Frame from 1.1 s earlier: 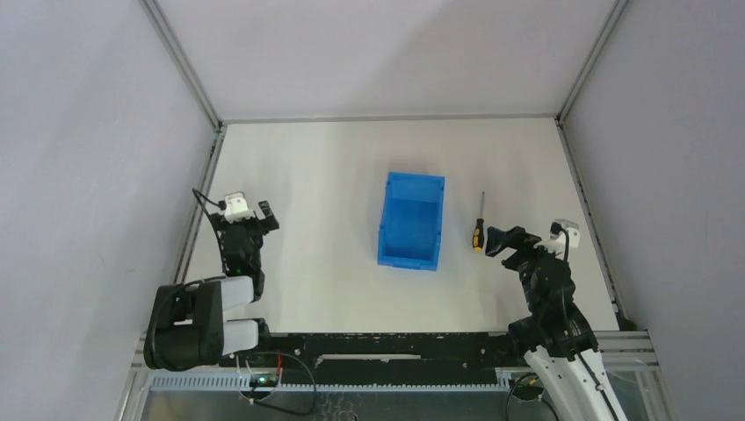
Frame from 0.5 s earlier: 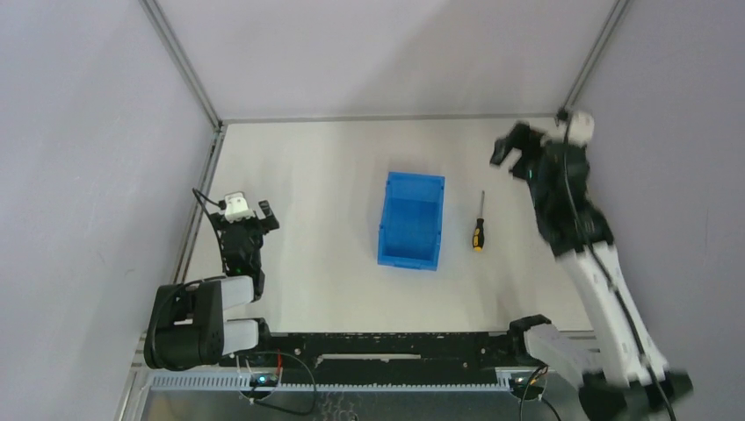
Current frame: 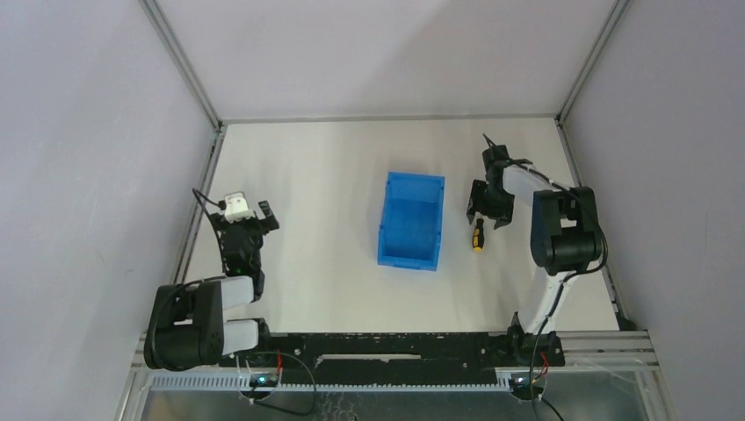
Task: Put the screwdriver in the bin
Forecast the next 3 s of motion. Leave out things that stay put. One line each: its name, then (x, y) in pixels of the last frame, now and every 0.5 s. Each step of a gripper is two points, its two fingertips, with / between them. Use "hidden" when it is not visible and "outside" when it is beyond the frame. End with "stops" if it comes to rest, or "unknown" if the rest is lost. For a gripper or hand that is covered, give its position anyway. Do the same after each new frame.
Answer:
black and yellow screwdriver: (480, 223) (483, 214) (477, 205) (440, 212) (410, 223) (412, 235) (413, 235)
right gripper: (470, 222)/(495, 228) (480, 215)/(486, 216) (474, 203)/(480, 204) (437, 209)/(444, 208) (406, 219)/(413, 218) (406, 233)/(418, 231) (403, 215)/(425, 210)

